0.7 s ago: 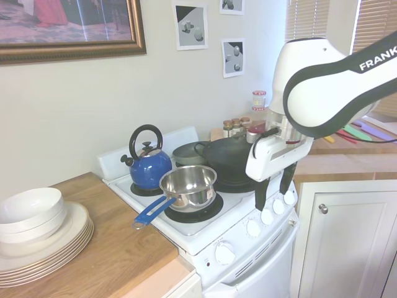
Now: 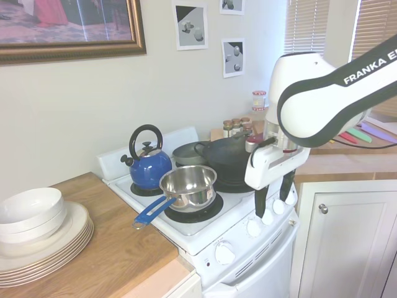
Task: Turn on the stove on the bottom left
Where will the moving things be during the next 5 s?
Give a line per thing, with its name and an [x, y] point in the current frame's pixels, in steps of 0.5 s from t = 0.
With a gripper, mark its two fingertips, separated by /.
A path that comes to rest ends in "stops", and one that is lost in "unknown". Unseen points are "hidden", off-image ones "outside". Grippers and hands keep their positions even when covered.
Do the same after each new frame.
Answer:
gripper: [282, 200]/[263, 213] [278, 206]/[258, 218] [274, 208]/[255, 219] [272, 209]/[257, 217] [266, 212]/[261, 215] [263, 214]/[263, 214] [263, 218]/[263, 218] [259, 220]/[259, 220] [257, 218]/[257, 218] stops

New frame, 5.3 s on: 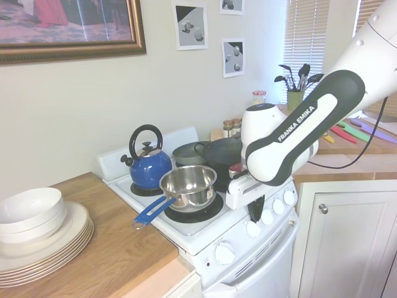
gripper: [255, 220]/[255, 220] [250, 226]/[250, 226] [251, 232]/[251, 232] [252, 234]/[252, 234] [253, 235]/[253, 235] [253, 237]/[253, 237] [249, 238]/[249, 238] [261, 230]/[261, 230] [263, 229]/[263, 229] [268, 225]/[260, 229] [272, 223]/[255, 232]

